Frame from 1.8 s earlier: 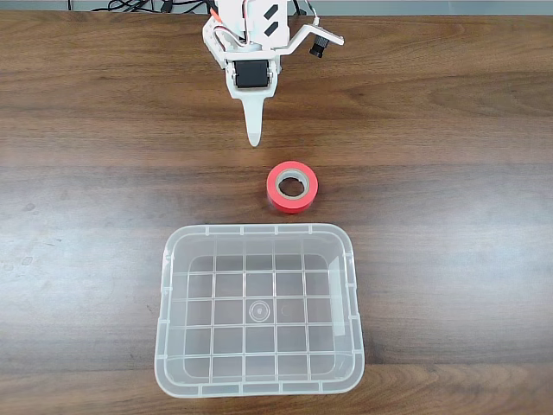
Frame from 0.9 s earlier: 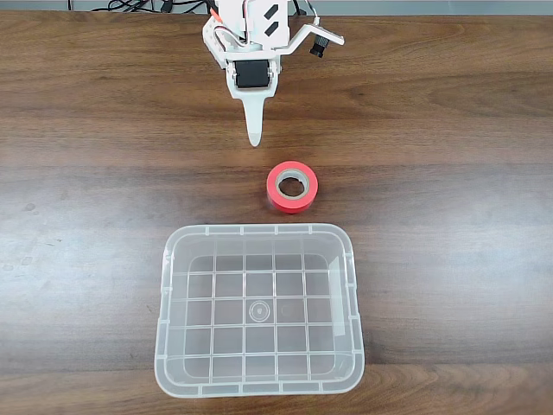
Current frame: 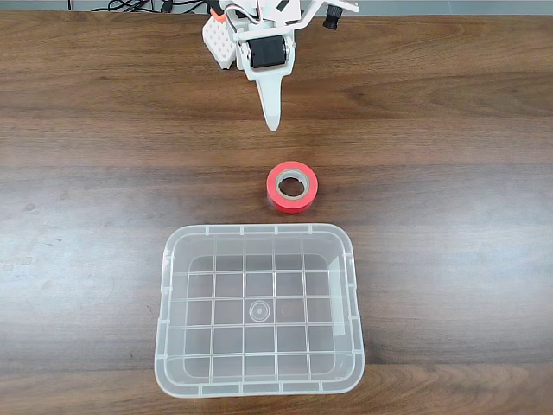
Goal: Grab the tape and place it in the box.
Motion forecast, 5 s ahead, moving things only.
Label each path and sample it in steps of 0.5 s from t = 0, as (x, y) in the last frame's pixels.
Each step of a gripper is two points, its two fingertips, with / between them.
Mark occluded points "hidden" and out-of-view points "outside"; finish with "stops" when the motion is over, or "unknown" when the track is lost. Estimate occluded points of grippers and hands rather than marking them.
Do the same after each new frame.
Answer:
red tape roll: (292, 187) (292, 187) (292, 187) (292, 187) (292, 187) (285, 184) (280, 183) (282, 184) (274, 175) (267, 166) (262, 219)
gripper: (273, 133)/(273, 133) (276, 112)/(276, 112) (292, 143)/(292, 143) (292, 162)/(292, 162) (276, 162)/(280, 176) (273, 167)/(278, 182) (273, 168)/(274, 173) (275, 169)/(277, 173) (279, 139)/(281, 144) (267, 141)/(269, 145) (263, 210)/(264, 215)

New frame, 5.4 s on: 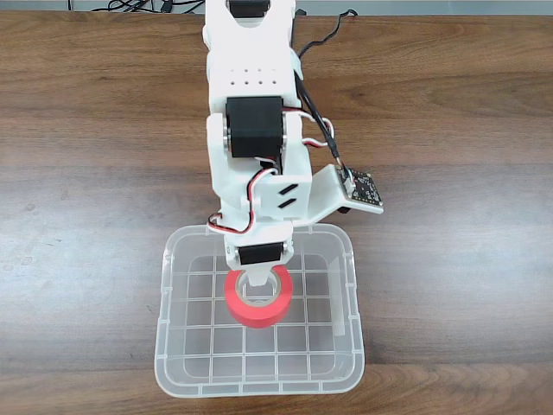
red tape roll: (258, 294) (257, 311) stops
gripper: (256, 272)/(256, 277) (256, 280)/(257, 290) (256, 281)/(258, 299) (255, 239)/(255, 240) (252, 128)/(252, 128) (249, 120)/(249, 120) (251, 143)/(251, 143) stops

